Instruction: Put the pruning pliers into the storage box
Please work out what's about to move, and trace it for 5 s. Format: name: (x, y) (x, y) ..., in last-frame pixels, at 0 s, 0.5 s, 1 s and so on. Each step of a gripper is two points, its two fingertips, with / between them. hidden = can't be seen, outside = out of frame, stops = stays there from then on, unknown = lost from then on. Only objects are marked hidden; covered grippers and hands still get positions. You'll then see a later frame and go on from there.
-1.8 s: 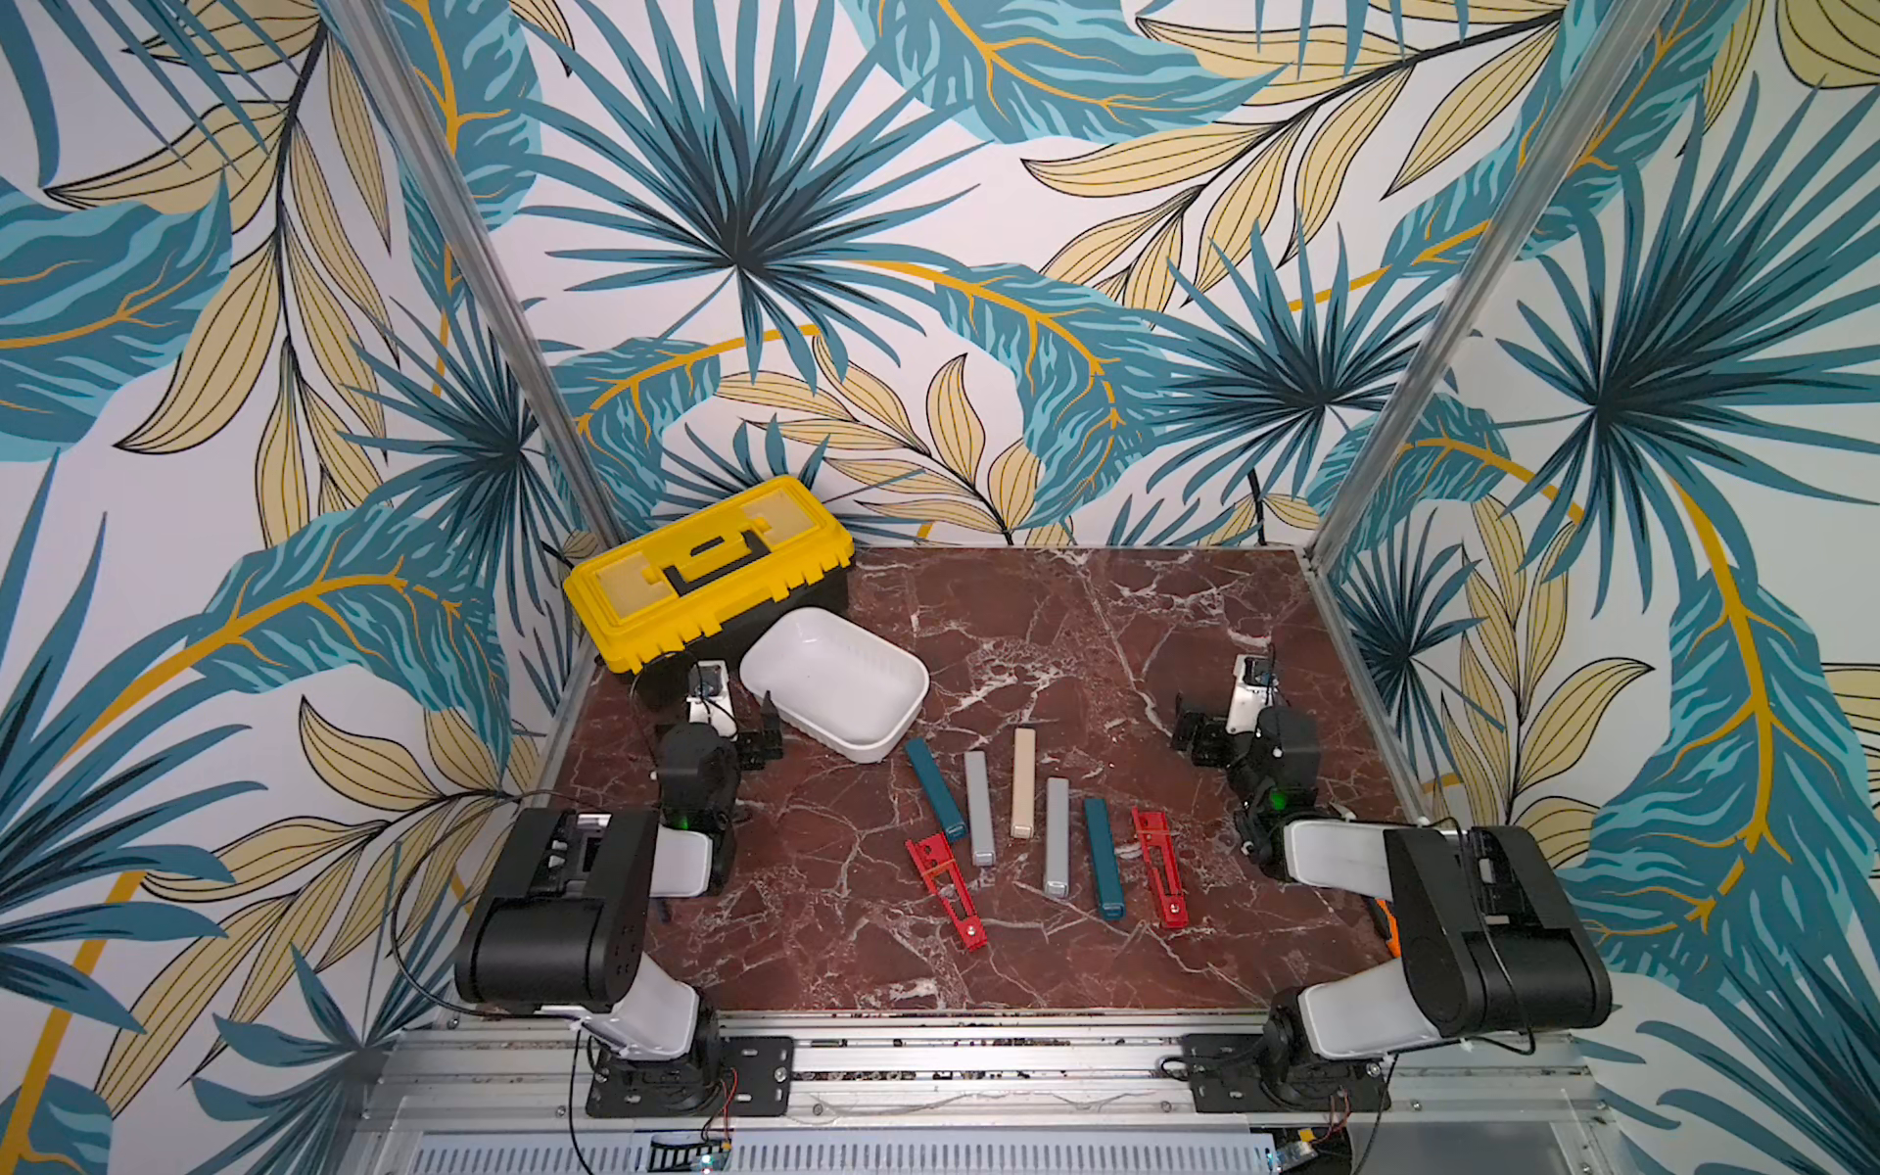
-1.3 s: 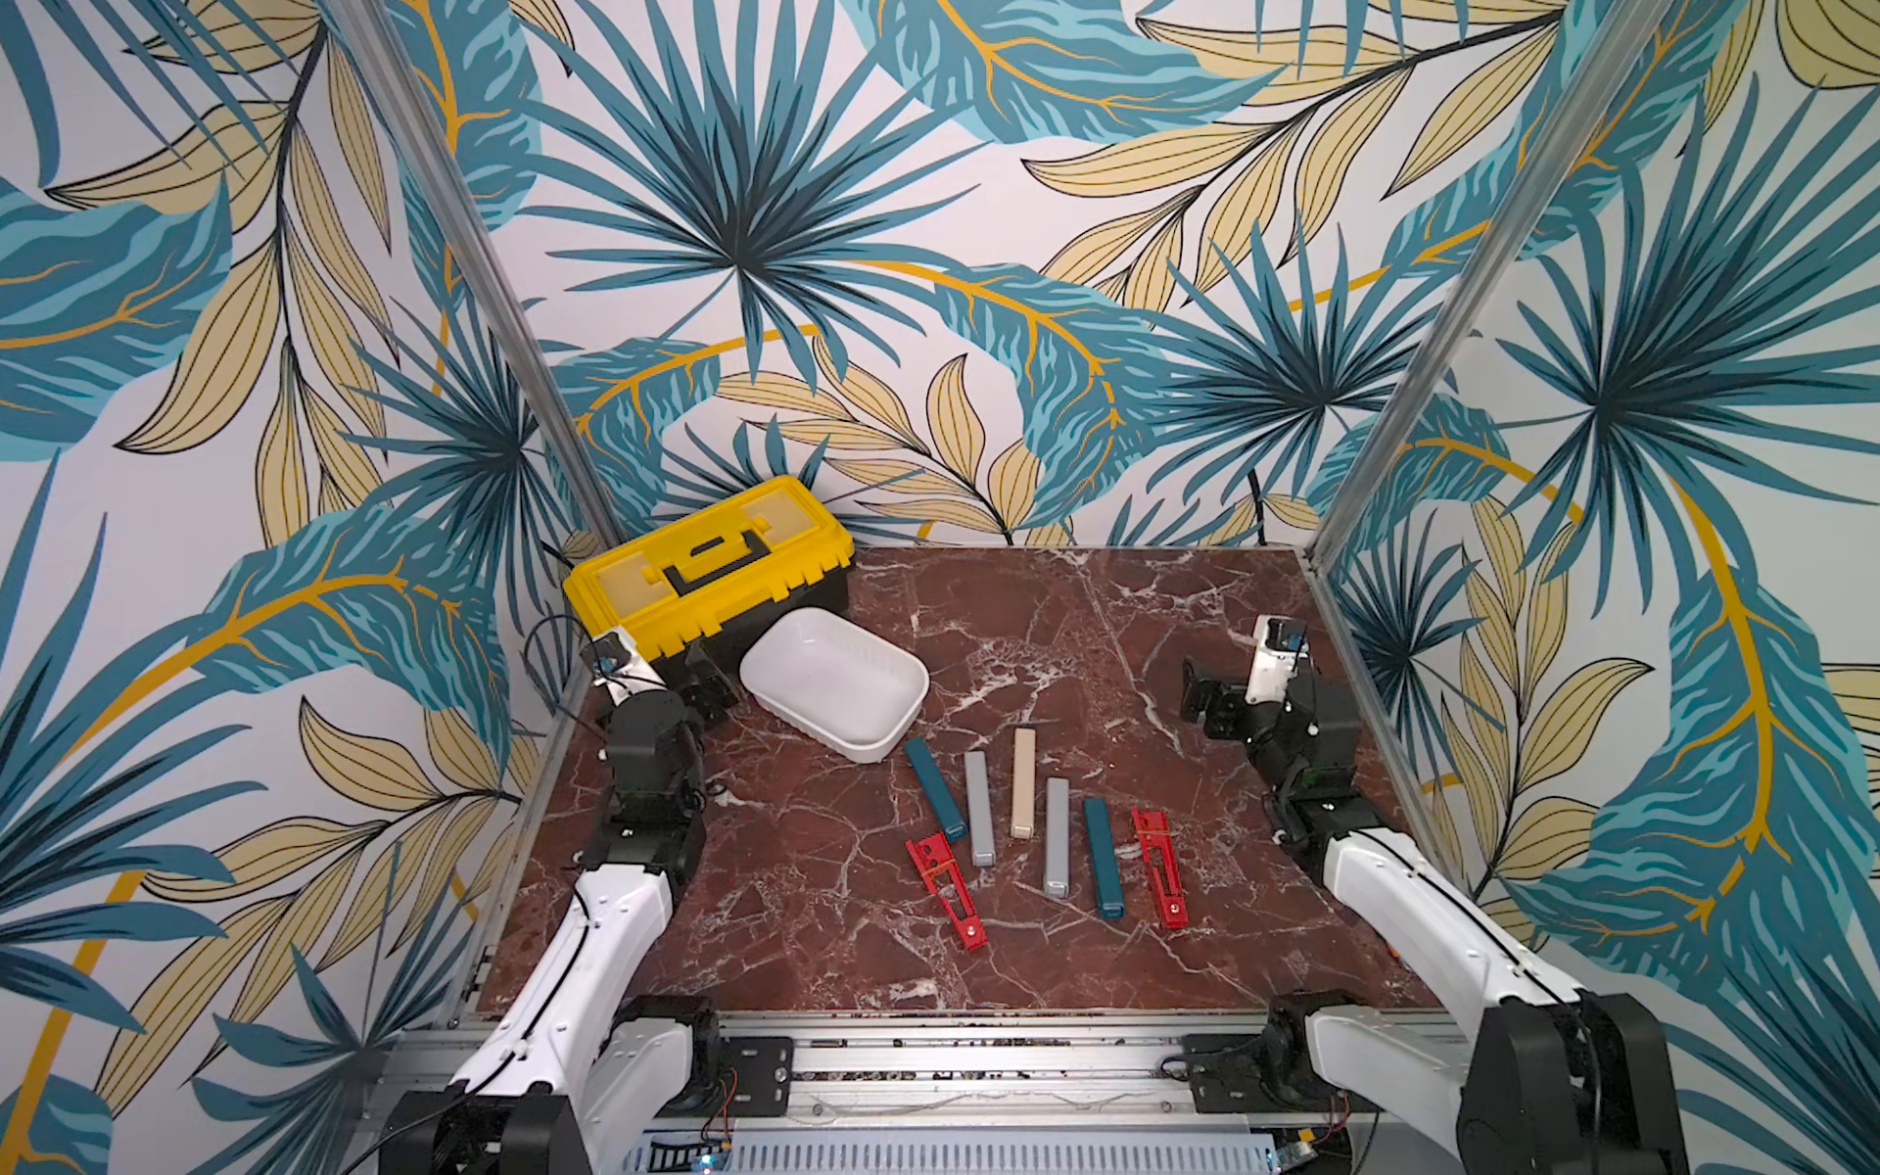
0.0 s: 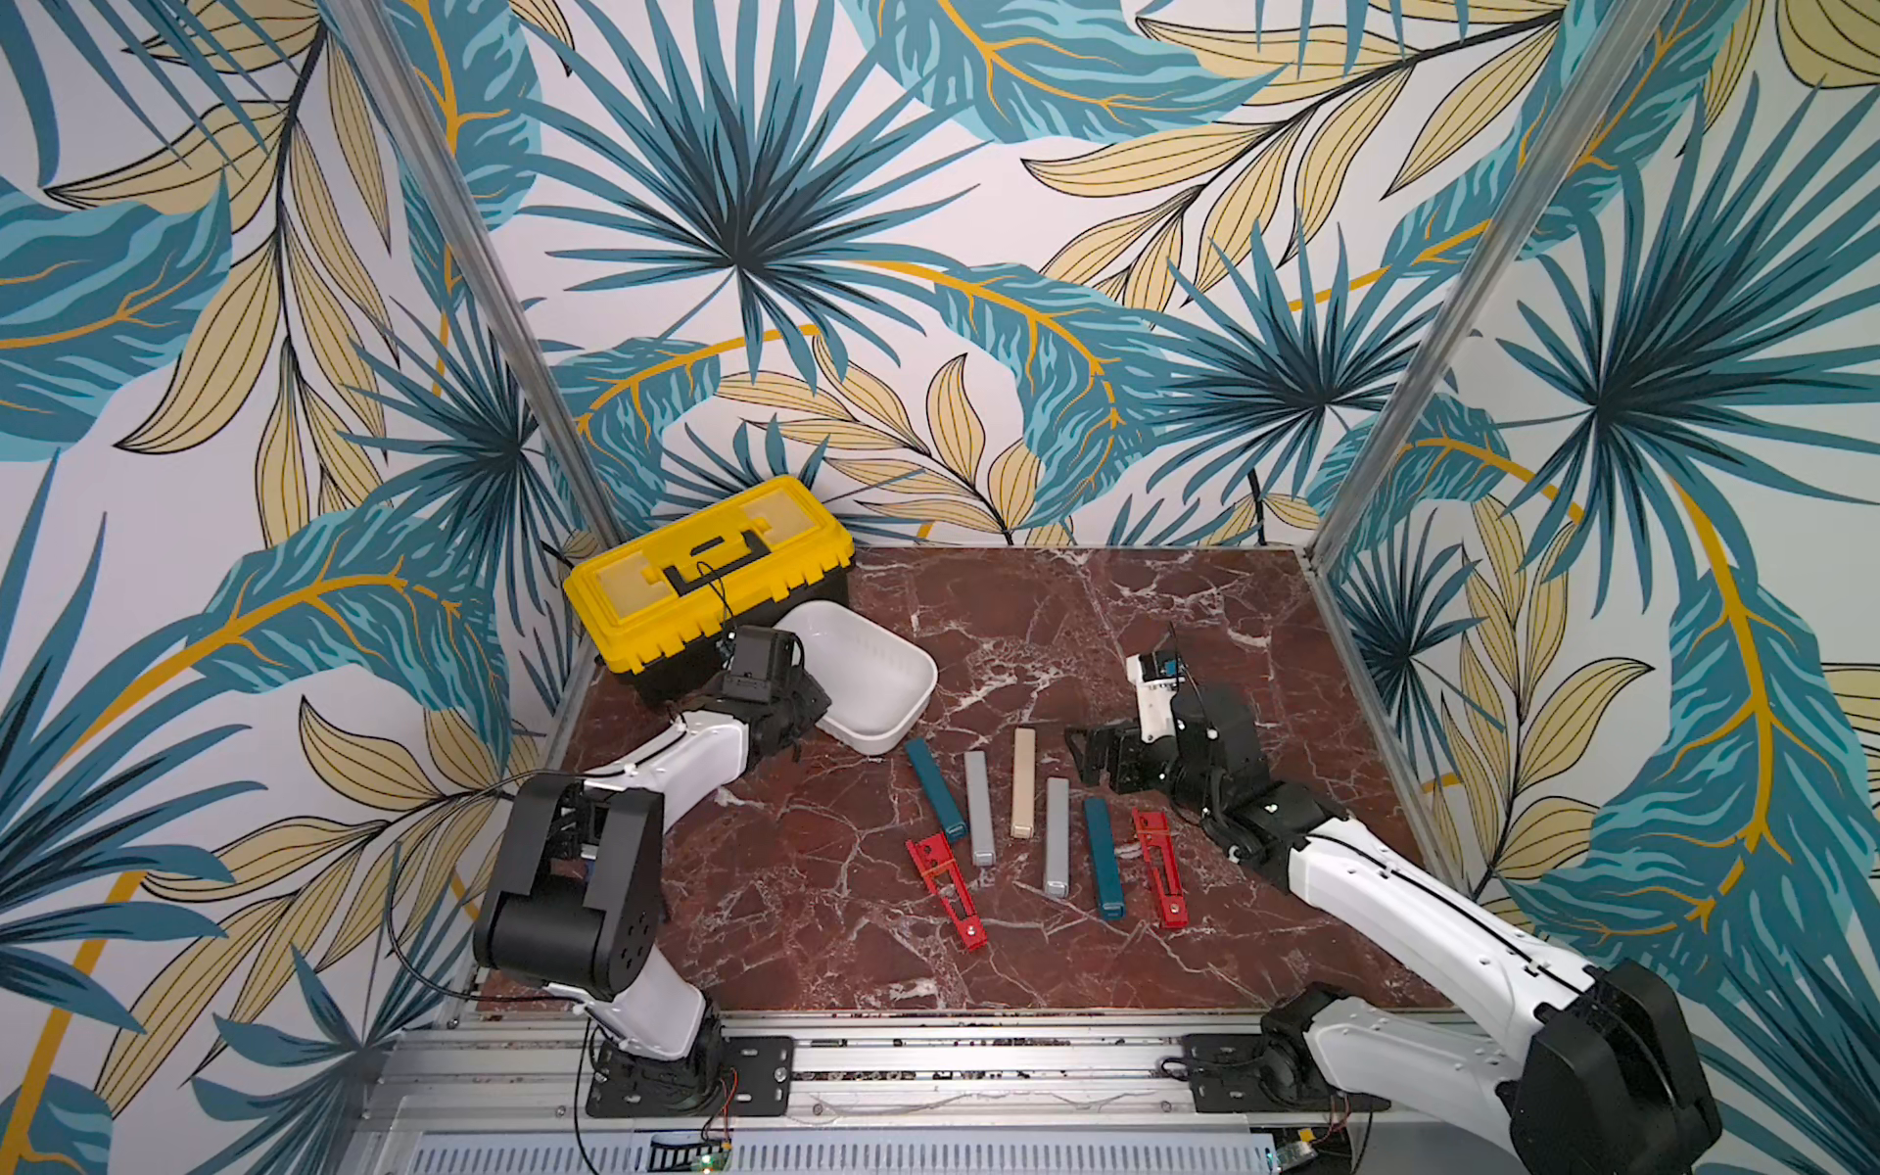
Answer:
white storage box: (852, 676) (882, 671) (933, 654) (981, 642) (994, 650) stops
robot's left gripper: (807, 711)/(817, 702) (826, 705)/(828, 703) (883, 657)/(885, 655) (922, 645)/(925, 644) (934, 659)/(946, 654) (904, 645)/(937, 634) (815, 669)/(851, 657) (812, 688)/(843, 675) stops
robot's right gripper: (1067, 733)/(1131, 721) (1064, 732)/(1127, 720) (1046, 744)/(1107, 729) (1048, 741)/(1109, 725) (1045, 745)/(1106, 729) (1017, 741)/(1082, 724) (980, 748)/(1038, 738) (989, 753)/(1035, 749) (957, 791)/(1003, 785) stops

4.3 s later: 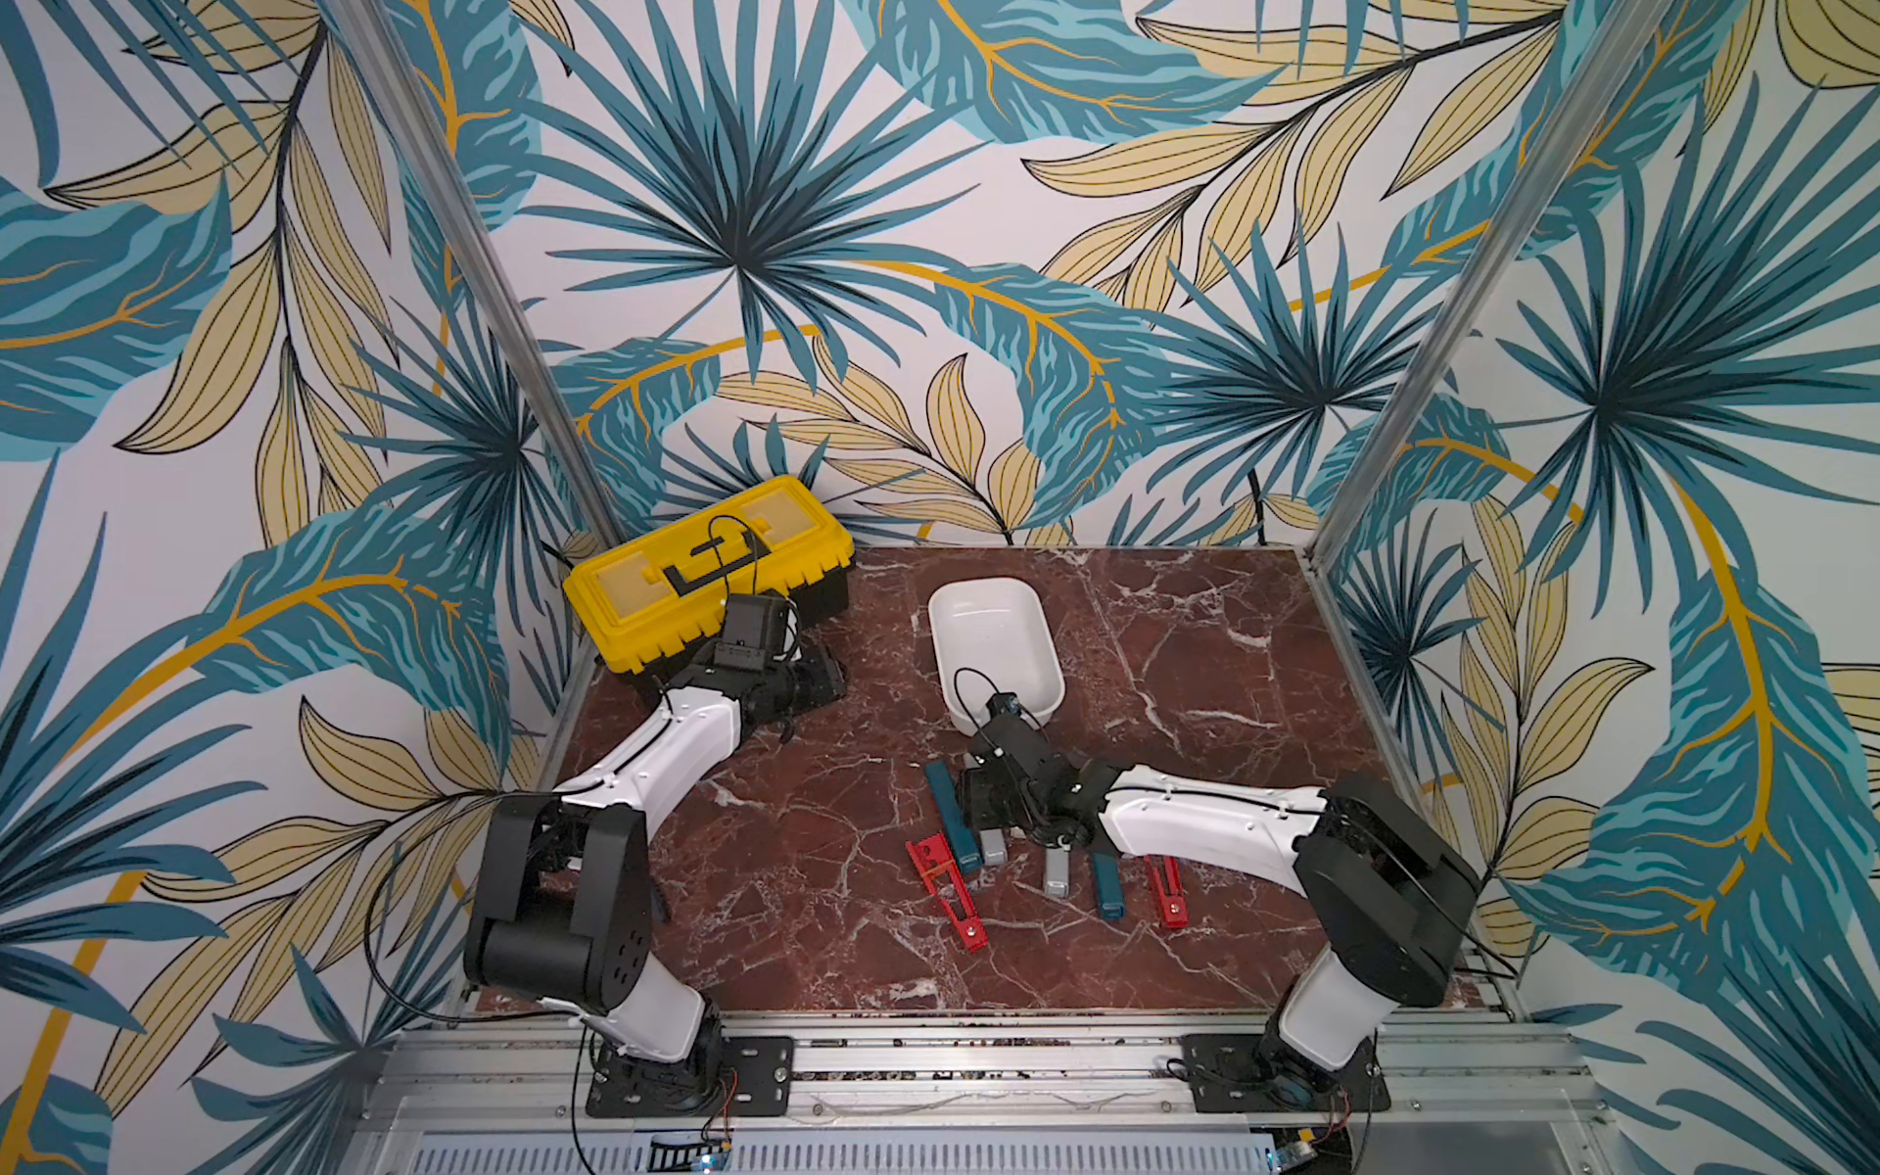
gray pruning pliers: (984, 808) (984, 808) (984, 808) (984, 808) (984, 808) (987, 801) (987, 781) (988, 726) (979, 671) (972, 651) (970, 648)
robot's left gripper: (816, 690)/(847, 676) (816, 692)/(847, 678) (817, 695)/(847, 680) (817, 697)/(847, 681) (818, 697)/(848, 681) (819, 698)/(849, 681) (821, 698)/(850, 681) (821, 698)/(851, 681) (837, 682)/(866, 665) (882, 681)/(900, 662) (891, 675)/(906, 653)
robot's right gripper: (958, 792)/(1000, 786) (958, 793)/(997, 787) (968, 794)/(1005, 789) (964, 798)/(997, 794) (970, 797)/(987, 794) (979, 797)/(997, 794) (969, 769)/(988, 766) (956, 703)/(976, 698) (964, 653)/(982, 649) (945, 632)/(962, 628) (950, 638)/(966, 635)

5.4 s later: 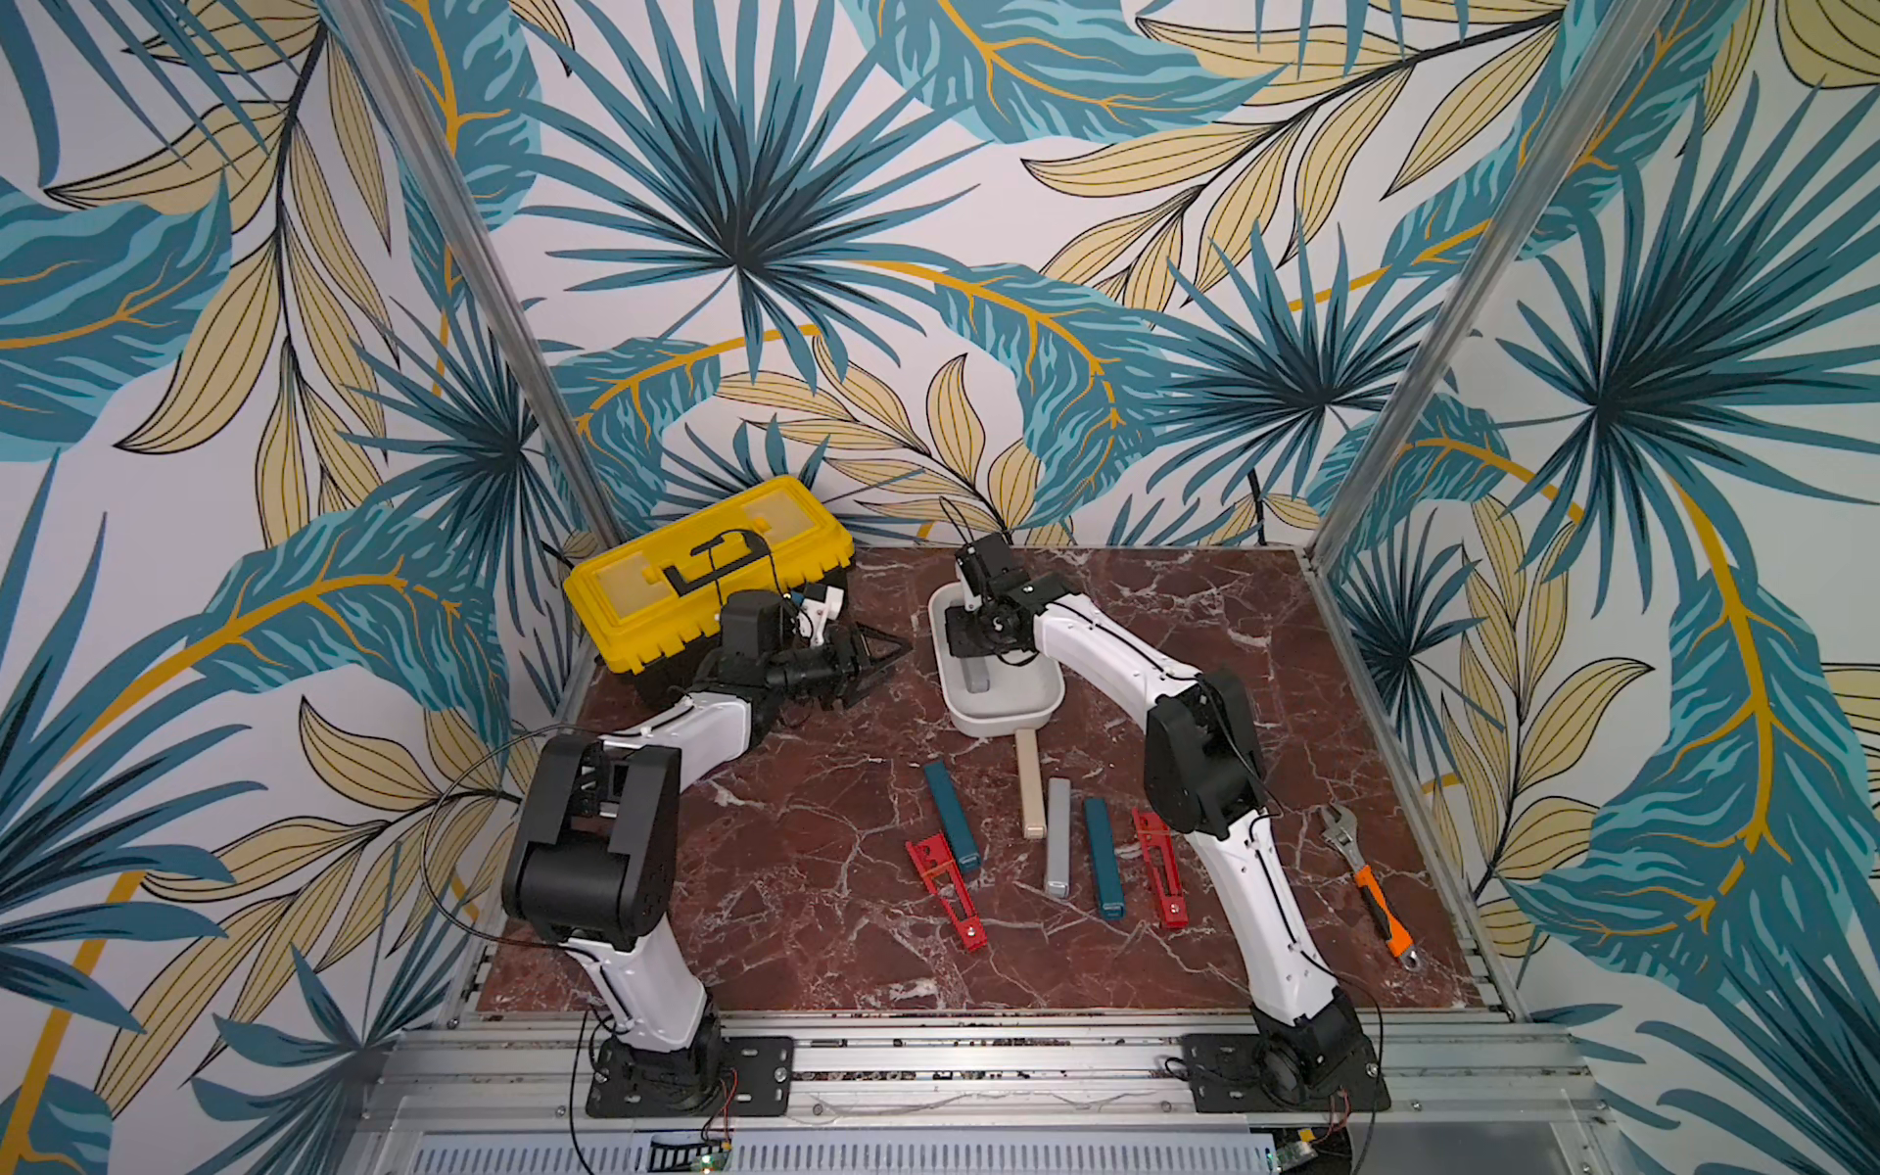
robot's left gripper: (894, 670)/(908, 645) (897, 672)/(911, 644) (897, 672)/(913, 637) (896, 671)/(914, 633) (897, 671)/(915, 633) (898, 671)/(915, 633) (898, 671)/(915, 633) (903, 672)/(920, 635) (921, 688)/(941, 657) (906, 722)/(930, 694) (896, 777)/(923, 749)
robot's right gripper: (955, 638)/(971, 636) (947, 650)/(963, 649) (945, 656)/(961, 654) (945, 654)/(960, 653) (945, 653)/(964, 651) (940, 652)/(972, 650) (947, 652)/(979, 648) (957, 647)/(991, 643) (961, 654)/(998, 648) (988, 698)/(1026, 693) (1015, 774)/(1055, 770)

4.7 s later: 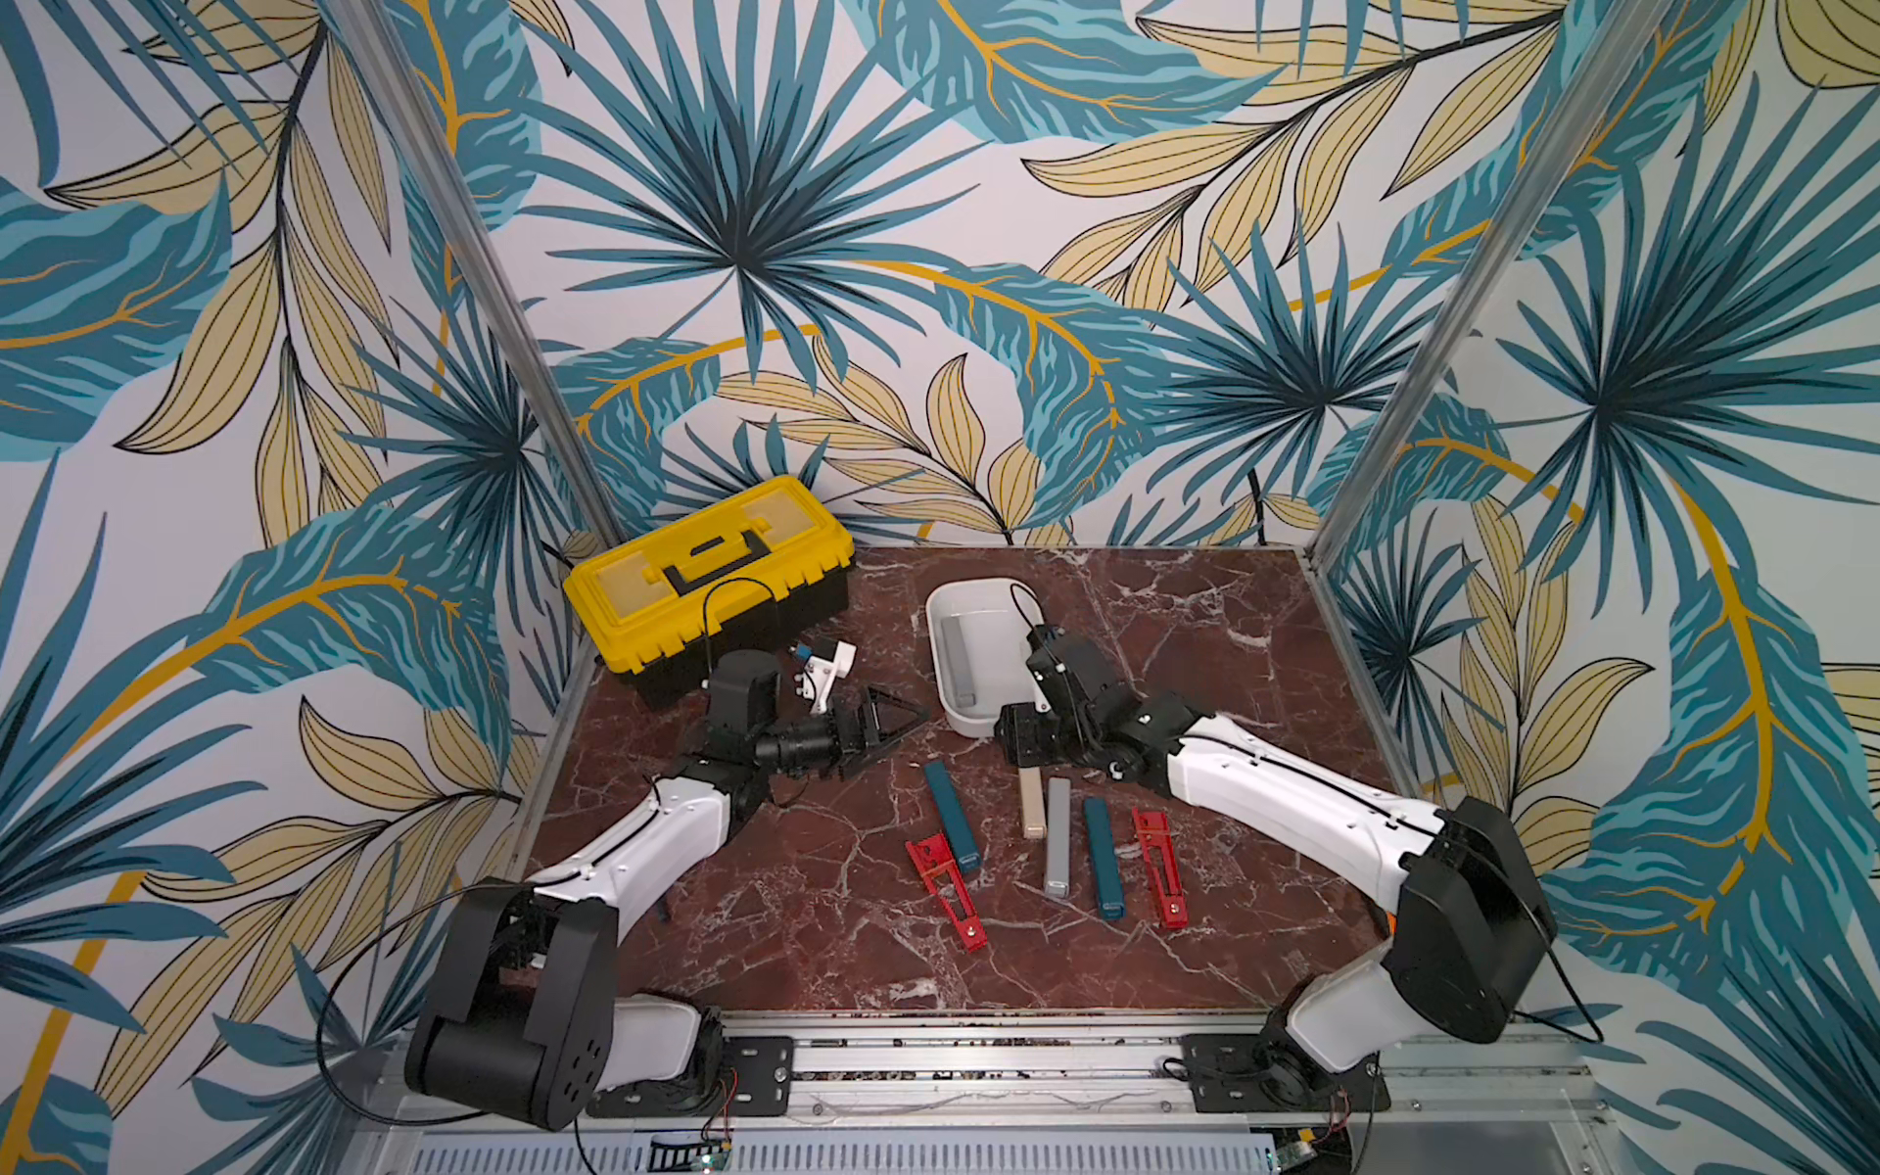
robot's left gripper: (901, 746)/(926, 718) (896, 793)/(924, 765) (903, 820)/(933, 794) (904, 821)/(934, 795) (905, 825)/(936, 798) (907, 823)/(937, 796) (908, 820)/(938, 794) (910, 819)/(939, 793) (912, 816)/(940, 792) (913, 816)/(941, 792) (921, 794)/(948, 768)
robot's right gripper: (998, 732)/(1037, 726) (1016, 802)/(1056, 797) (1022, 830)/(1064, 828) (1042, 862)/(1085, 861) (1034, 866)/(1081, 865) (1030, 868)/(1069, 867) (1037, 863)/(1064, 863) (1039, 862)/(1059, 863) (1052, 866)/(1072, 867) (1052, 847)/(1073, 847) (1038, 803)/(1060, 802)

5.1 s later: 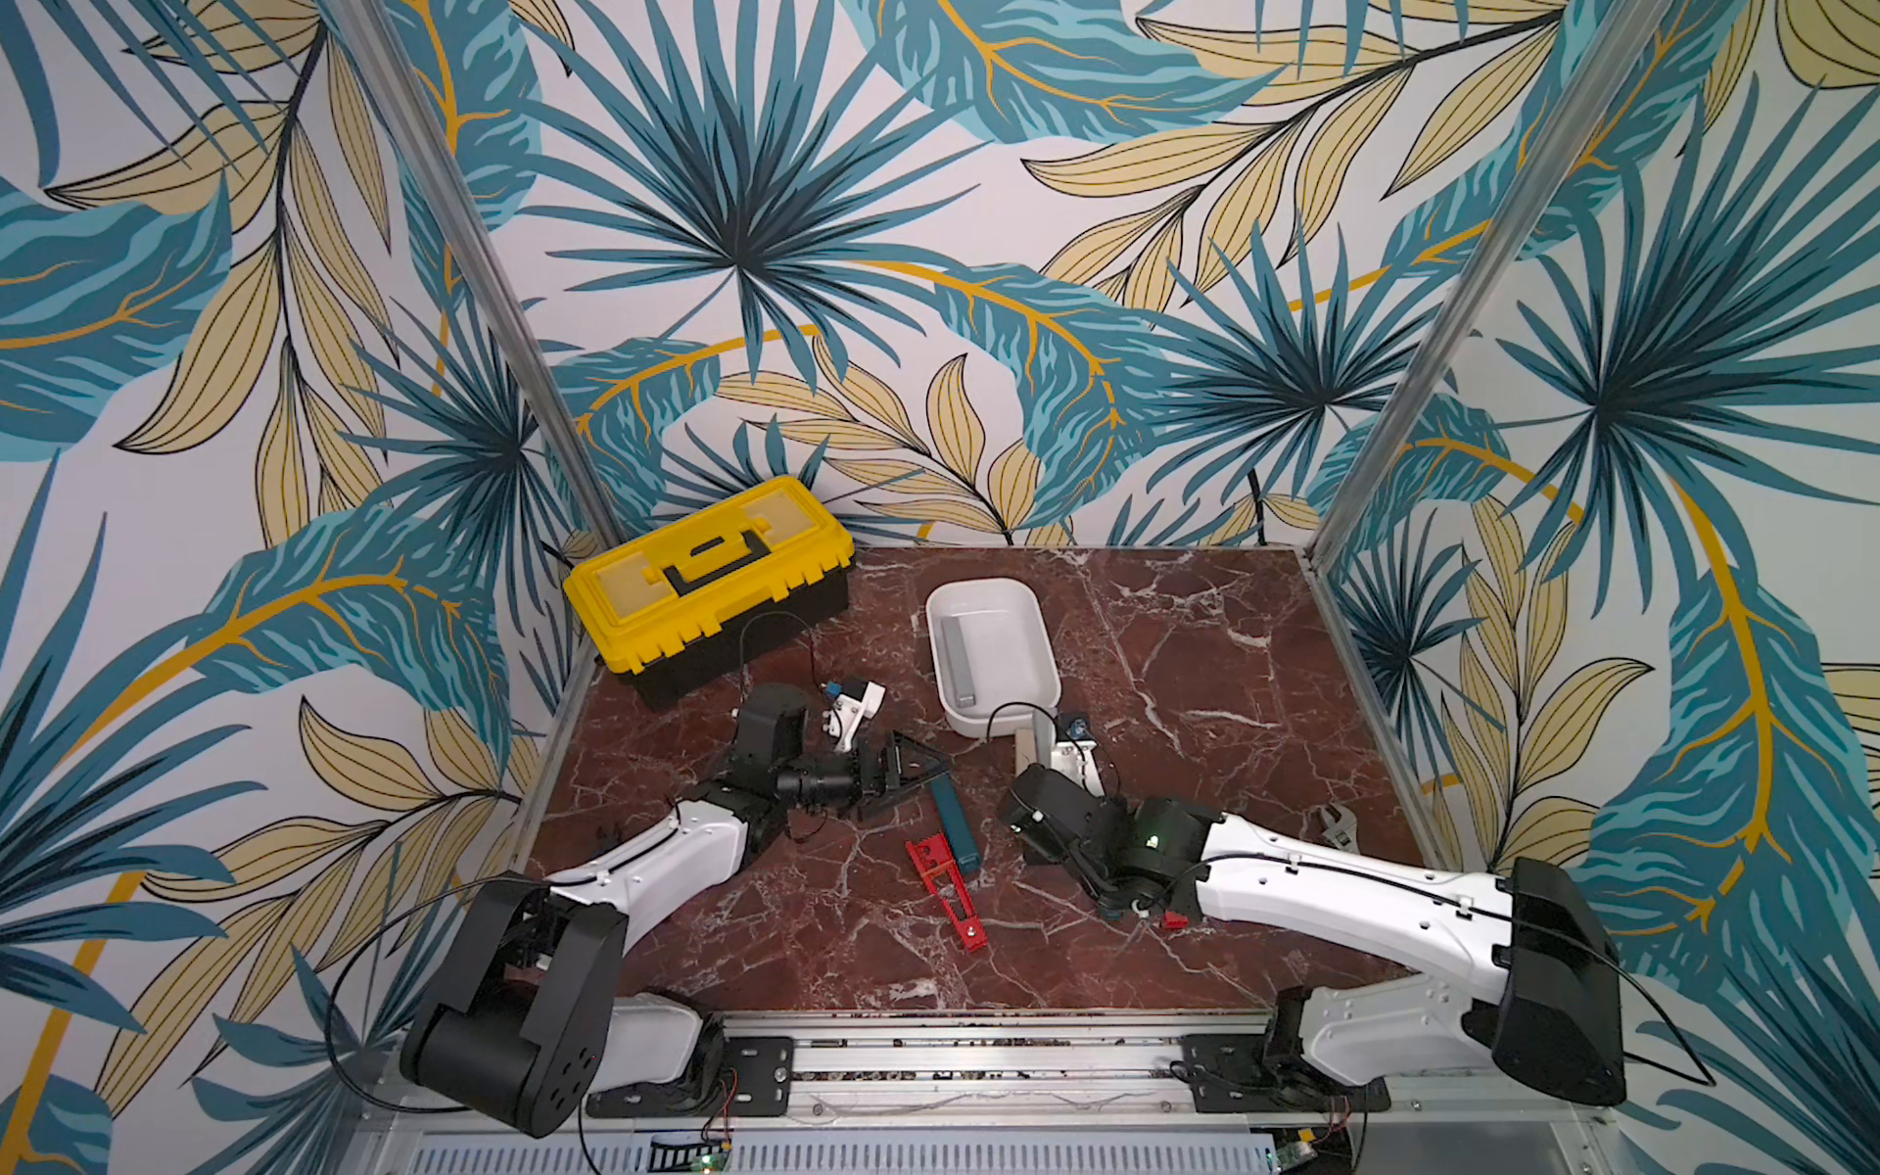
gray pruning pliers: (1054, 796) hidden hidden (993, 658) stops
robot's left gripper: (922, 790)/(950, 764) (933, 756)/(961, 730) (937, 720)/(965, 690) (929, 684)/(956, 651) (923, 678)/(949, 644) stops
robot's right gripper: (1039, 801)/(1061, 799) (1025, 757)/(1046, 755) (1008, 701)/(1028, 699) (989, 665)/(1007, 663) (980, 653)/(997, 651) (983, 671)/(999, 669) stops

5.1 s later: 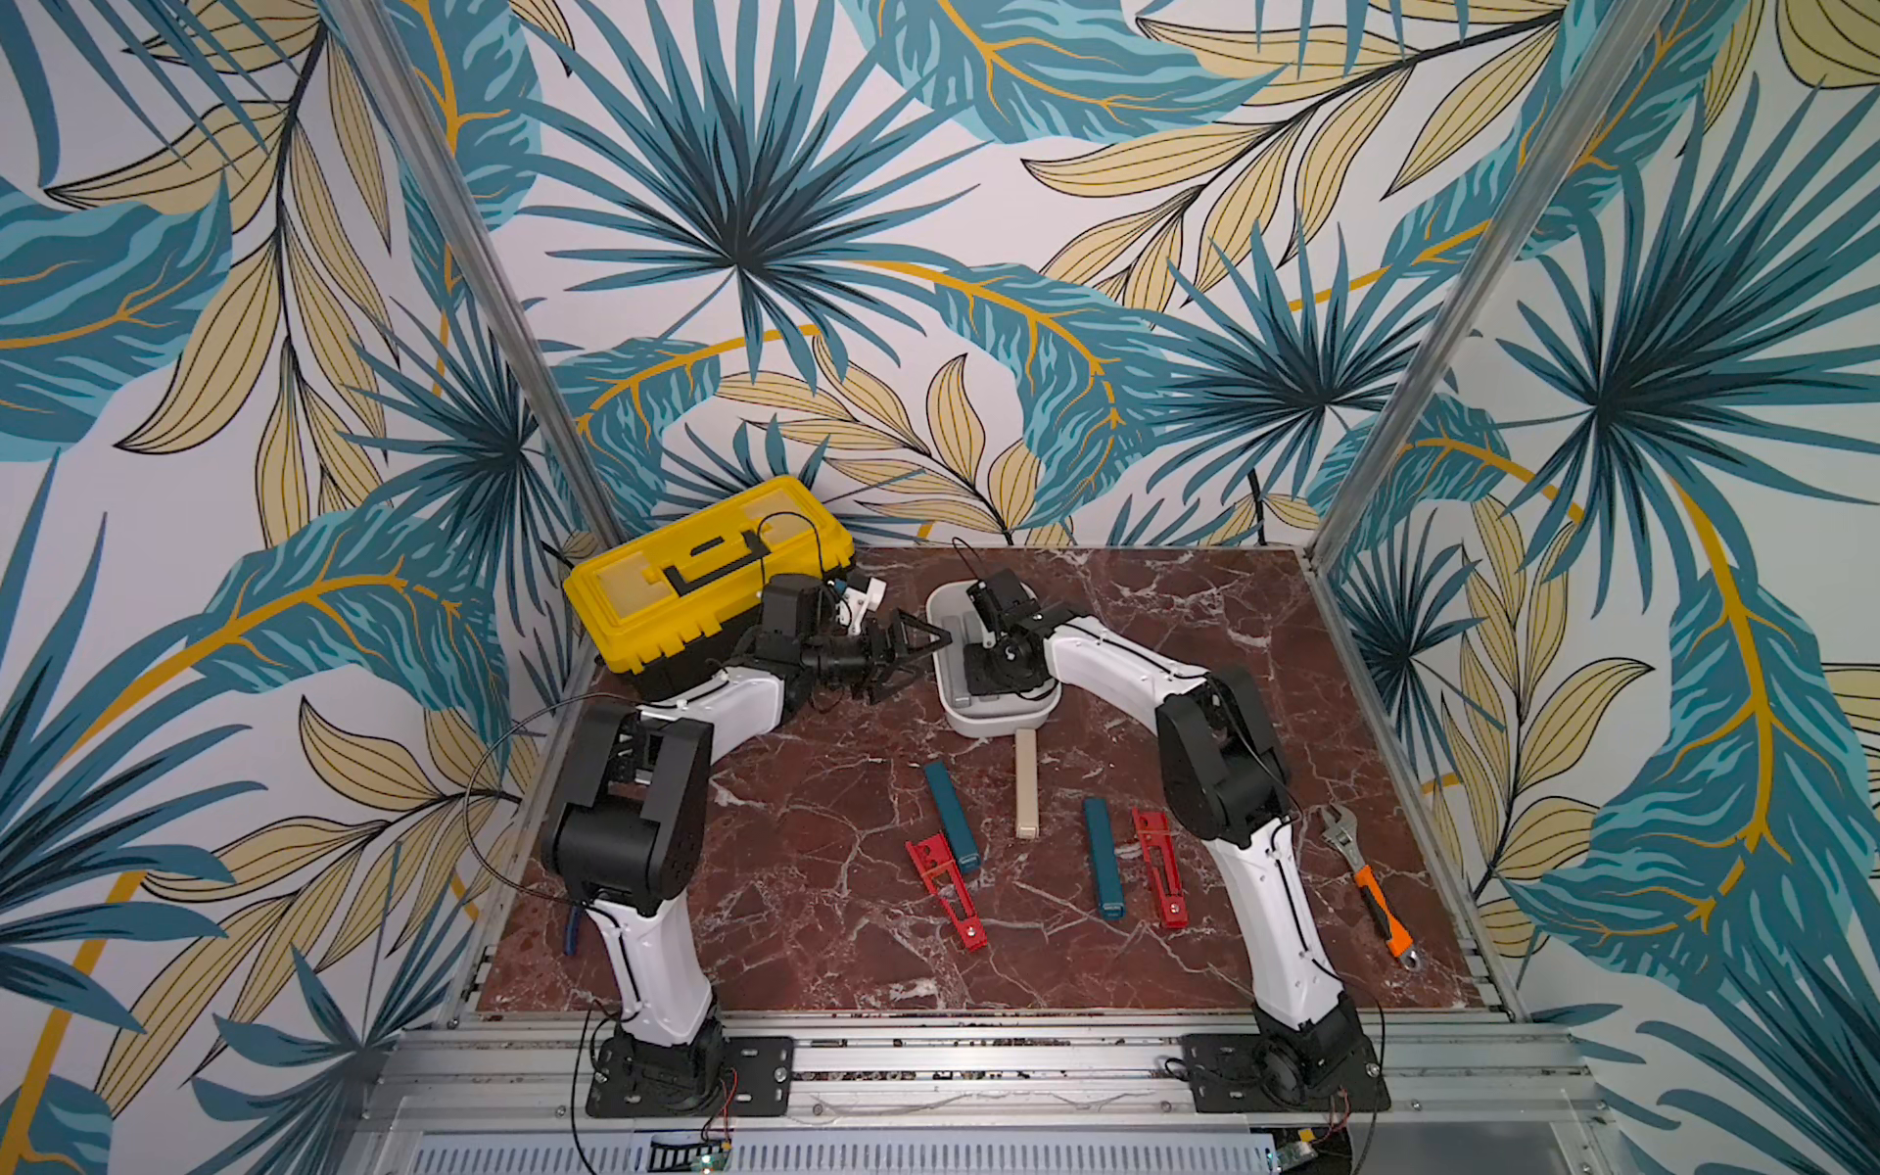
robot's left gripper: (924, 673)/(947, 638) (924, 672)/(947, 638) (928, 680)/(950, 645) (932, 694)/(957, 661) (930, 709)/(957, 681) (923, 728)/(955, 704) (916, 682)/(958, 663) (920, 651)/(956, 636) (930, 655)/(962, 645) (927, 662)/(952, 654) (932, 654)/(948, 650)
robot's right gripper: (972, 679)/(996, 676) (972, 665)/(997, 662) (992, 663)/(1018, 660) (1024, 691)/(1052, 689) (1068, 739)/(1098, 739) (1088, 809)/(1118, 810) (1102, 831)/(1133, 833) stops

